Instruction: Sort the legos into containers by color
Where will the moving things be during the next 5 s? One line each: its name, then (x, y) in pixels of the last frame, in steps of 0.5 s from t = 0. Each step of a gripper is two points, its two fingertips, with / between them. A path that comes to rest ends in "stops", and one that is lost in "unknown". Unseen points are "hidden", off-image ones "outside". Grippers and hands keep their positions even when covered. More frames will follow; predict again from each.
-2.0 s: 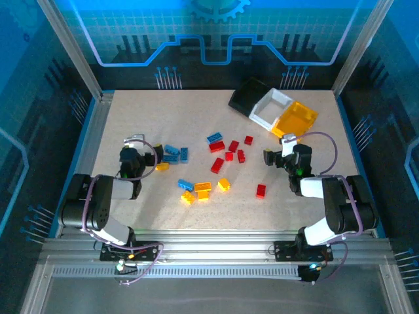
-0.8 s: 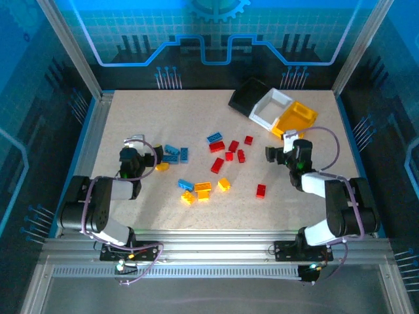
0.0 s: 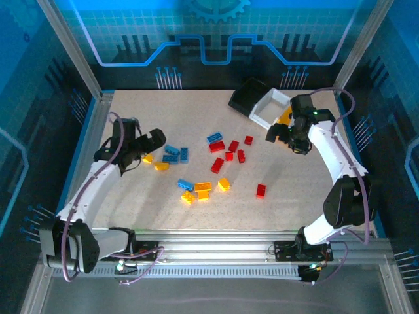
black bin: (249, 97) (249, 97) (249, 97) (249, 97) (234, 104) (211, 117) (192, 127) (192, 124) stops
white bin: (271, 109) (271, 109) (271, 109) (270, 109) (257, 114) (237, 123) (220, 129) (220, 127) stops
yellow bin: (295, 122) (295, 122) (295, 122) (293, 122) (281, 125) (263, 128) (249, 131) (248, 129) stops
red square lego brick: (248, 140) (248, 140) (248, 140) (248, 140) (247, 143) (244, 149) (242, 153) stops
blue lego brick: (214, 138) (214, 138) (214, 138) (214, 138) (213, 142) (210, 148) (208, 152) stops
red rectangular lego brick: (217, 147) (217, 147) (217, 147) (217, 147) (216, 149) (216, 154) (215, 157) stops
red rectangular lego brick: (234, 146) (234, 146) (234, 146) (234, 146) (232, 149) (229, 154) (227, 158) stops
red square lego brick: (229, 156) (229, 156) (229, 156) (229, 156) (229, 159) (228, 164) (228, 168) stops
robot's left gripper: (141, 148)/(161, 137) (157, 164)/(176, 155) (158, 167)/(178, 157) (161, 169)/(180, 159) (161, 166)/(180, 156) (158, 167)/(177, 158) (157, 168)/(177, 159) (157, 165)/(177, 156) (161, 161)/(179, 151) (159, 170)/(177, 160) (159, 171)/(177, 161)
robot's right gripper: (271, 140)/(293, 149) (287, 139)/(303, 150) (293, 135)/(306, 144) (298, 131)/(306, 136) (290, 131)/(293, 132) (266, 134)/(269, 135) (259, 132)/(262, 132) (257, 128)/(269, 129) (256, 145)/(273, 146) (255, 195)/(272, 196) (253, 191)/(266, 192)

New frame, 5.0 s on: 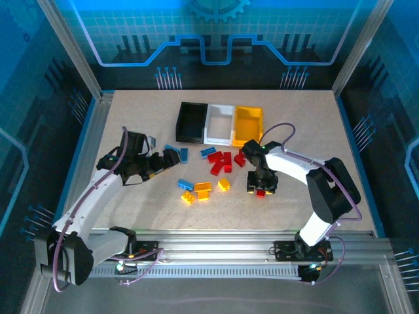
red rectangular lego brick: (261, 191) (259, 181) (254, 149) (246, 130) hidden hidden hidden (245, 129) (245, 129) (245, 129) hidden
yellow square lego brick: (224, 184) (224, 184) (224, 184) (224, 184) (224, 184) (224, 184) (224, 184) (224, 184) (224, 184) (224, 183) (225, 166)
robot's left gripper: (159, 171)/(177, 161) (159, 172)/(177, 162) (160, 178)/(177, 167) (158, 183)/(175, 169) (153, 194)/(169, 178) (158, 189)/(175, 174) (164, 188)/(180, 173) (165, 200)/(179, 184) stops
robot's right gripper: (253, 191)/(266, 192) (257, 191)/(264, 192) (252, 164)/(259, 165) (242, 125)/(248, 127) (238, 126)/(248, 129) (236, 123)/(249, 126) (228, 165)/(241, 163) (219, 186)/(231, 180) (221, 188)/(231, 183) (223, 187)/(229, 184) (222, 170)/(229, 169)

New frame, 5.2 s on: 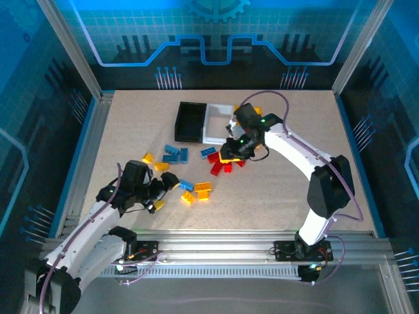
yellow square lego brick: (225, 157) (222, 132) (218, 122) (215, 124) (213, 131) stops
robot's left gripper: (164, 201)/(178, 184) (163, 202)/(177, 185) (160, 207)/(175, 191) (159, 210)/(175, 194) (160, 203)/(176, 189) (145, 188)/(165, 174) (148, 171)/(169, 166) (151, 167)/(171, 166) (153, 162)/(172, 162) (154, 165)/(172, 165) (155, 167)/(170, 166)
robot's right gripper: (223, 159)/(229, 159) (220, 132)/(225, 135) (213, 119)/(218, 122) (212, 122)/(219, 127) (211, 123)/(220, 129) (215, 147)/(227, 151) (227, 162)/(240, 164) (229, 164)/(242, 166) (227, 161)/(240, 163) (227, 161)/(240, 164) (227, 164)/(241, 167)

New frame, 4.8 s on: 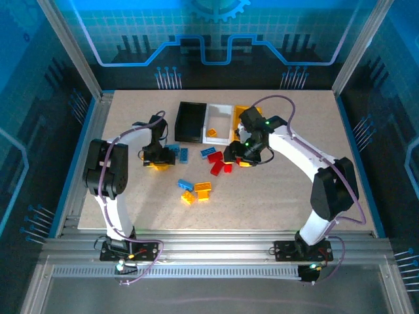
yellow curved lego brick: (162, 166) (163, 166) (164, 166) (198, 130) (214, 122) stops
robot's left gripper: (154, 166)/(170, 165) (156, 163)/(170, 162) (158, 165)/(172, 163) (191, 129)/(204, 125) (211, 117)/(226, 111) (190, 122)/(211, 116) (137, 154)/(159, 145) (138, 155)/(158, 153) (138, 156)/(154, 154) (140, 157)/(153, 155) (142, 158)/(153, 157)
robot's right gripper: (227, 162)/(240, 165) (228, 164)/(241, 166) (229, 167)/(243, 169) (239, 168)/(253, 171) (249, 177)/(263, 181) (245, 177)/(259, 181) (219, 176)/(232, 177) (216, 182)/(230, 182) stops

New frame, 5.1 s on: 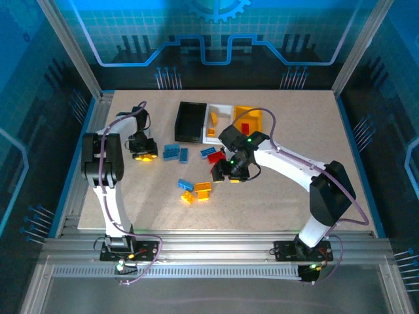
small yellow lego brick: (147, 157) (170, 145) (193, 132) (218, 121) (222, 119) stops
narrow red lego brick: hidden hidden (240, 160) (240, 160) (240, 160) (240, 160) (240, 160) (239, 160) (238, 159) (220, 148) (197, 135)
robot's left gripper: (143, 158)/(153, 157) (147, 156)/(157, 152) (194, 131)/(203, 125) (217, 122)/(225, 115) (218, 125)/(228, 116) (192, 150)/(207, 145) (173, 178)/(189, 173) (168, 187)/(184, 181) (168, 188)/(184, 182) (164, 198)/(180, 191) (159, 205)/(175, 197)
robot's right gripper: (217, 181)/(231, 181) (218, 179)/(232, 180) (243, 181)/(256, 185) (249, 187)/(262, 191) (250, 188)/(264, 192) (242, 165)/(255, 164) (237, 158)/(247, 155) (238, 163)/(247, 160) (240, 165)/(245, 164) (208, 140)/(212, 142) (186, 122)/(194, 126)

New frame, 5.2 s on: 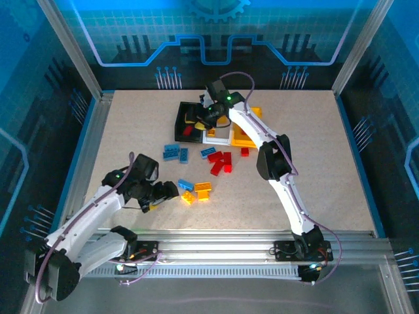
narrow red lego brick: (188, 130) (191, 131) (193, 132) stops
robot's left gripper: (158, 205)/(175, 196) (165, 200)/(182, 191) (170, 196)/(187, 187) (168, 197)/(185, 188) (165, 193)/(183, 184) (167, 161)/(185, 153) (185, 129)/(199, 123) (189, 121)/(201, 116) (188, 123)/(200, 119) (172, 117)/(185, 111) (149, 135)/(165, 127)
robot's right gripper: (186, 122)/(195, 127) (222, 147)/(234, 147) (239, 161)/(251, 159) (242, 159)/(253, 158) (239, 156)/(249, 154) (240, 156)/(247, 155) (245, 152)/(252, 152) (249, 126)/(255, 127) (241, 137)/(247, 138) (205, 125)/(211, 126) (187, 121)/(197, 124)

